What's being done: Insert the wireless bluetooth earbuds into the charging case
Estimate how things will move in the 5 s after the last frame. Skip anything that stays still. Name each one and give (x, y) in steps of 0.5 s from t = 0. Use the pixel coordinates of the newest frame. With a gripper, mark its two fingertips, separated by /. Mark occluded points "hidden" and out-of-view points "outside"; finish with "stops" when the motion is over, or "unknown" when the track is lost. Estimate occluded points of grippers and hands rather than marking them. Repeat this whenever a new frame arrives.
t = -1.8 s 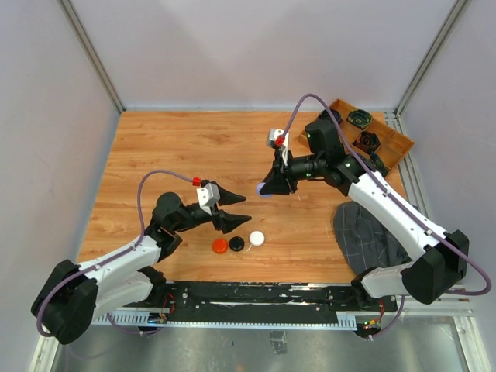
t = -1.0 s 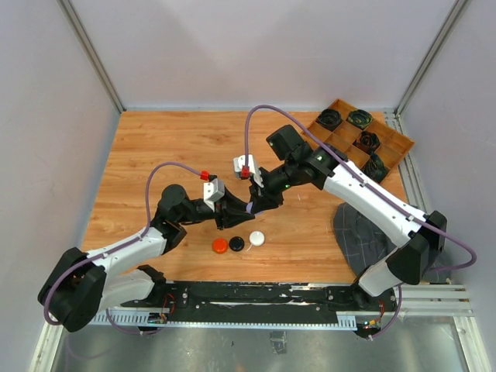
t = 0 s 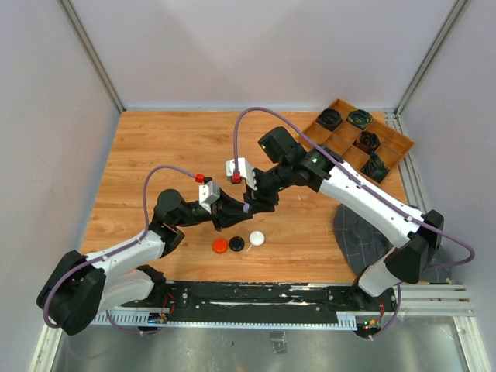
lavender charging case: (247, 208) (247, 206) (247, 206) (246, 207) (244, 206) (243, 206) (243, 206) (244, 206) (244, 203) (231, 192) (214, 196)
robot's left gripper: (252, 210)/(253, 214) (250, 207)/(251, 212) (249, 203)/(251, 216) (249, 205)/(251, 214) (249, 205)/(250, 211) (246, 206)/(248, 212) (246, 205)/(248, 212) (246, 206)/(247, 213) (245, 205)/(247, 211) (232, 195)/(235, 199) (215, 199)/(219, 202)
robot's right gripper: (248, 213)/(247, 200) (251, 210)/(250, 202) (250, 210)/(250, 204) (248, 211)/(248, 205) (248, 210)/(248, 198) (249, 206)/(250, 188) (246, 209)/(247, 189) (248, 204)/(250, 184) (248, 199)/(252, 177) (268, 192)/(278, 174) (249, 203)/(257, 193)

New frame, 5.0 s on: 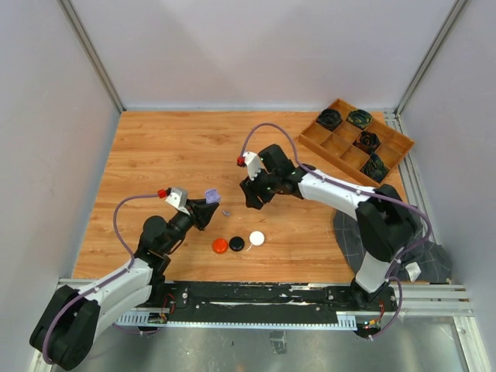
lavender charging case: (212, 196) (201, 187) (202, 187) (203, 187) stops
lavender earbud: (226, 213) (226, 213) hidden (231, 219) (240, 218) (255, 216) (257, 215) hidden hidden (257, 216) hidden
robot's left gripper: (213, 199)/(217, 202) (203, 189)/(208, 191) (204, 190)/(208, 192) stops
robot's right gripper: (247, 205)/(254, 196) (229, 216)/(234, 211) (224, 213)/(227, 210) (227, 219)/(228, 217) (251, 216)/(253, 214) (256, 215)/(260, 207) (252, 209)/(259, 199) (251, 218)/(258, 207) (256, 221)/(263, 209) (250, 208)/(259, 196) (252, 213)/(260, 201)

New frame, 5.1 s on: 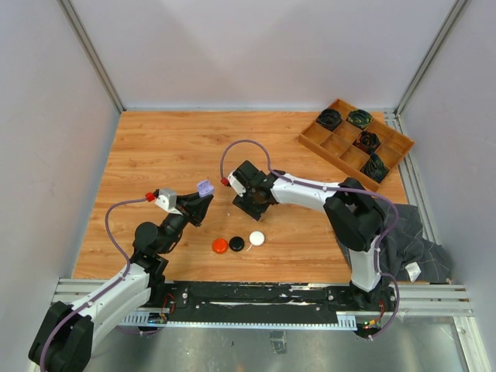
lavender charging case: (205, 188) (205, 188) (208, 190) (210, 191) (213, 191) (217, 193) stops
robot's left gripper: (207, 191)/(211, 194) (207, 192)/(212, 194) (210, 194)/(214, 196) (212, 195)/(216, 198) (214, 195)/(218, 198) (219, 196)/(223, 200) stops
robot's right gripper: (254, 216)/(262, 204) (257, 217)/(264, 206) (254, 219)/(261, 212) (257, 219)/(261, 216) (259, 213)/(262, 210) (250, 193)/(252, 190) (233, 197)/(236, 193) (220, 195)/(223, 191) (218, 193)/(221, 190) (217, 194)/(220, 190) (216, 197)/(218, 193)

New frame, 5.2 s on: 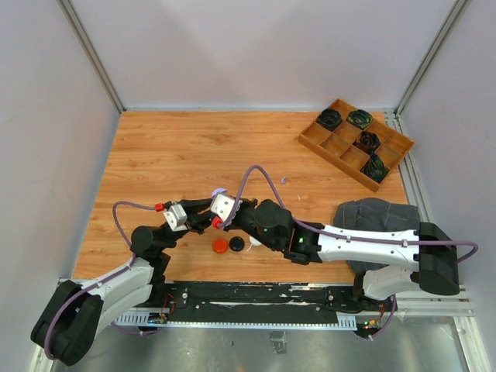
robot's right gripper: (218, 200)/(220, 196) (218, 206)/(220, 202) (217, 206)/(220, 201) (217, 215)/(223, 200) (233, 199)/(242, 182) (232, 203)/(241, 186) (229, 210)/(236, 191) (225, 209)/(233, 190) (224, 205)/(234, 185) (255, 184)/(270, 168) (273, 182)/(287, 172)

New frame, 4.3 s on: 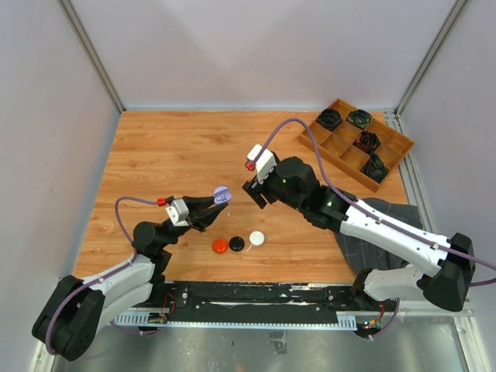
lavender earbud: hidden hidden (284, 180) hidden hidden hidden (278, 188) (278, 188) (278, 188) (277, 189) hidden
robot's right gripper: (248, 188)/(262, 171) (272, 183)/(287, 172) (272, 179)/(284, 171) (275, 181)/(285, 175) (276, 188)/(284, 184) (274, 196)/(282, 191) (274, 182)/(281, 178) (273, 185)/(279, 183) (272, 186)/(277, 184) stops

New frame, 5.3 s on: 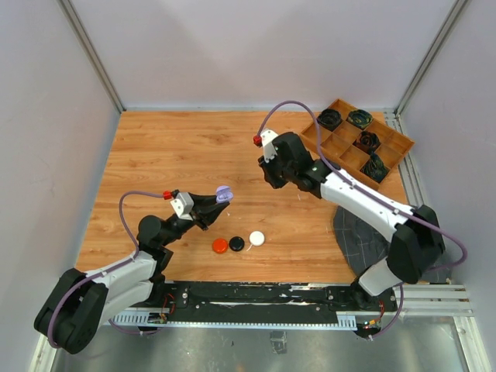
lavender earbud: hidden hidden (238, 187) (230, 190) (226, 192) (224, 192) (227, 194) (227, 195) (228, 196) (229, 199) (232, 203)
robot's right gripper: (266, 178)/(269, 176) (255, 183)/(258, 180) (239, 187)/(242, 183) (228, 191)/(229, 187) (224, 194)/(226, 189) (221, 195)/(223, 190) (223, 199)/(226, 191) (224, 204)/(233, 183) (225, 200)/(239, 177) (232, 200)/(245, 178) (246, 201)/(258, 176)

